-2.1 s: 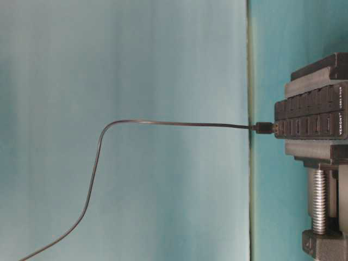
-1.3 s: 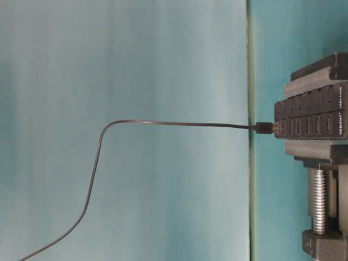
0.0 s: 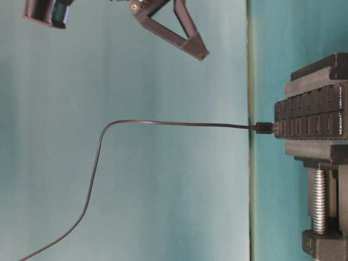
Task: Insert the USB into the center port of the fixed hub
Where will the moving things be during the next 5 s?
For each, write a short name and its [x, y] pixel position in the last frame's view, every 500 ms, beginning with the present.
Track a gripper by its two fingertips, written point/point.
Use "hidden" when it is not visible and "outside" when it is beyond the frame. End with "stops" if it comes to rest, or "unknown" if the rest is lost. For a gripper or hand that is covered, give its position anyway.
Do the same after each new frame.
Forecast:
robot's right gripper: [204, 58]/[203, 58] [222, 79]/[222, 79] [238, 104]/[238, 104] [244, 114]/[244, 114] [248, 114]/[246, 113] [263, 121]/[239, 116] [261, 132]/[239, 125] [264, 139]/[242, 131] [261, 140]/[242, 133] [257, 139]/[252, 137] [256, 138]/[254, 137]

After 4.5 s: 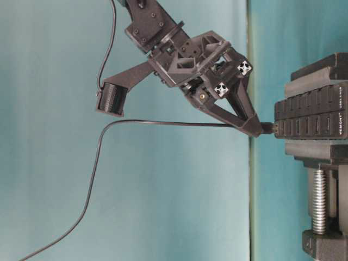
black USB plug with cable: [264, 128] [263, 128] [262, 128] [239, 130] [239, 127] [240, 129] [235, 131] [228, 131] [237, 129] [261, 128] [275, 127]
robot's right gripper: [257, 139]/[252, 137] [256, 138]/[254, 137] [250, 139]/[248, 138] [225, 140]/[223, 139] [225, 137]/[223, 137] [228, 139]/[226, 138] [222, 143]/[220, 142] [209, 141]/[208, 140] [226, 138]/[224, 138] [250, 141]/[248, 140] [262, 139]/[259, 139]

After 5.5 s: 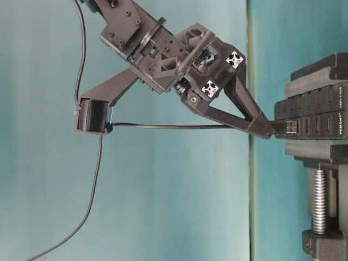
black USB plug with cable: [280, 127] [285, 127] [286, 128] stops
robot's right gripper: [268, 140]/[265, 139] [276, 139]/[273, 138] [284, 137]/[281, 136] [289, 131]/[286, 131] [299, 127]/[296, 126] [301, 125]/[298, 124] [299, 128]/[294, 127] [318, 126]/[295, 122] [315, 126]/[291, 123] [302, 127]/[280, 124] [281, 111]/[262, 109]

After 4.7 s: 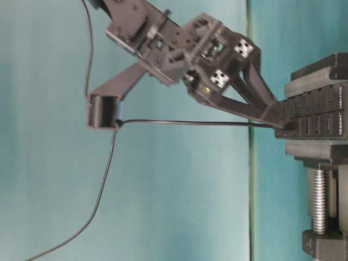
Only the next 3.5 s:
robot's right gripper: [290, 126]/[270, 122] [276, 110]/[257, 108] [273, 110]/[255, 109] [269, 114]/[252, 112] stops

